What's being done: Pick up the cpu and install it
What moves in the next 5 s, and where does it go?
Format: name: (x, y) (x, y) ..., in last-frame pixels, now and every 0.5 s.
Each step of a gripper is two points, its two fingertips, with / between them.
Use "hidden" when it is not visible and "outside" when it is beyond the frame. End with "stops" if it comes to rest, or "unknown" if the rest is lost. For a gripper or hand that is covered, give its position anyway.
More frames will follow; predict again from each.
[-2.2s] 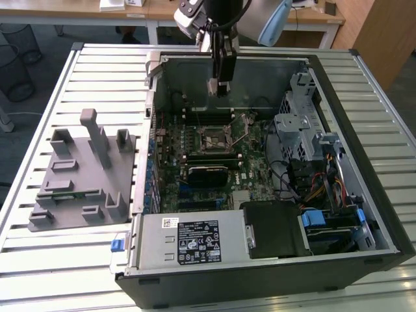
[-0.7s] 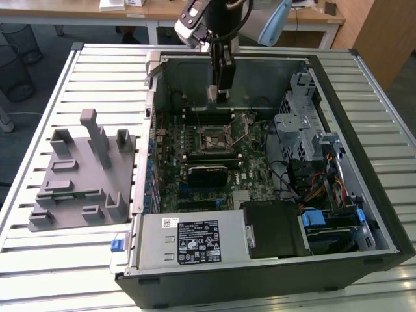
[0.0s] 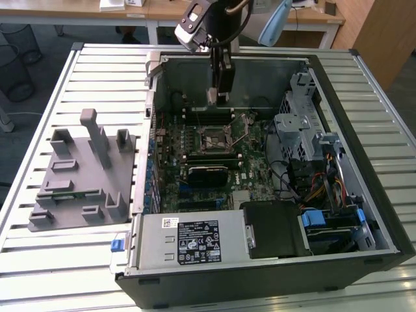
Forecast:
silver square CPU: (218, 96) (217, 99) (217, 101) (217, 103) (217, 104) (217, 105) (218, 107) (218, 109) (218, 111) (217, 112) (217, 114)
gripper: (214, 123)/(209, 111) (213, 125)/(209, 113) (213, 127)/(209, 115) (213, 130)/(209, 117) (213, 132)/(209, 119) (213, 132)/(209, 119) (214, 133)/(210, 120) (214, 135)/(210, 123) (214, 136)/(210, 124) stops

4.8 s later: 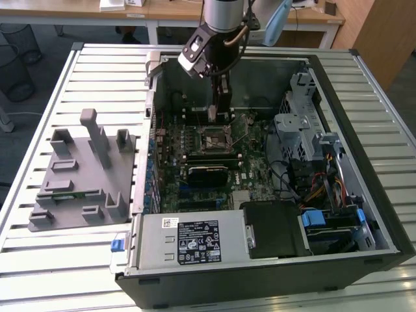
silver square CPU: (217, 113) (217, 115) (216, 117) (216, 118) (216, 119) (216, 120) (216, 122) (216, 124) (216, 125) stops
gripper: (213, 139)/(210, 126) (213, 140)/(210, 128) (213, 142)/(210, 130) (212, 144)/(210, 131) (212, 144)/(210, 132) (212, 145)/(209, 133) (212, 147)/(209, 134) (212, 148)/(209, 136) (212, 150)/(209, 138) stops

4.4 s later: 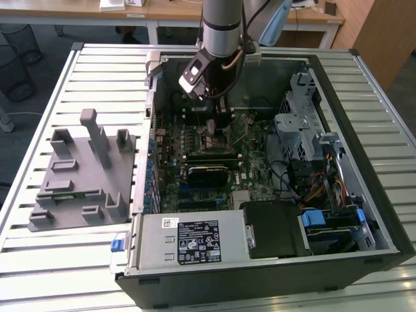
silver square CPU: (216, 127) (216, 128) (215, 130) (215, 132) (215, 133) (215, 134) stops
gripper: (212, 151)/(209, 139) (211, 153)/(209, 140) (211, 155)/(209, 142) (211, 156)/(209, 144) (211, 158)/(209, 145) (211, 159)/(208, 147) stops

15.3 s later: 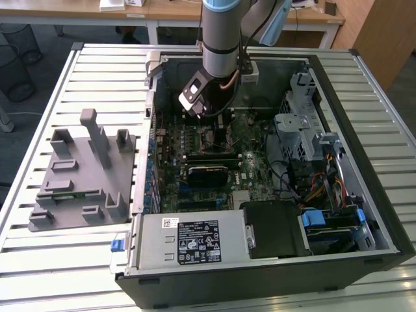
gripper: (210, 163)/(208, 150) (211, 163)/(209, 150) (211, 163)/(209, 150) (211, 163)/(209, 150) (211, 163)/(209, 150) (211, 164)/(209, 149) (211, 163)/(209, 148) (211, 161)/(209, 146) (211, 157)/(210, 147) (211, 152)/(210, 149) (211, 150)/(211, 150)

